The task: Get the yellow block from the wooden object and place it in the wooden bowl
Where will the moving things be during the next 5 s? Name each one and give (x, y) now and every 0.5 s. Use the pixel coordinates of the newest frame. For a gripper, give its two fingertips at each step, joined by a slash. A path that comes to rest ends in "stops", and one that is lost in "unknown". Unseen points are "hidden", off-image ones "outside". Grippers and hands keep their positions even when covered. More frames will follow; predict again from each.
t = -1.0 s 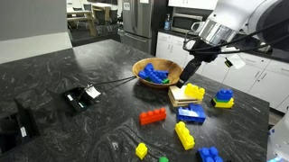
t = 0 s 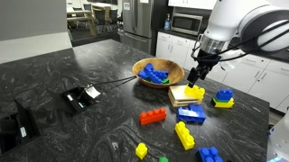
yellow block: (195, 92) (195, 92) (195, 92) (195, 92) (195, 92) (194, 91) (191, 77) (188, 61) (177, 62) (170, 67) (169, 76)
gripper: (201, 79)/(190, 86) (205, 80)/(195, 88) (204, 81)/(193, 88) (202, 85)/(192, 91) (199, 89)/(191, 94) (197, 90)/(193, 92) (196, 84)/(192, 86) (191, 60)/(186, 61) (178, 61)/(174, 62) (173, 59)/(166, 61) (183, 69)/(171, 72)

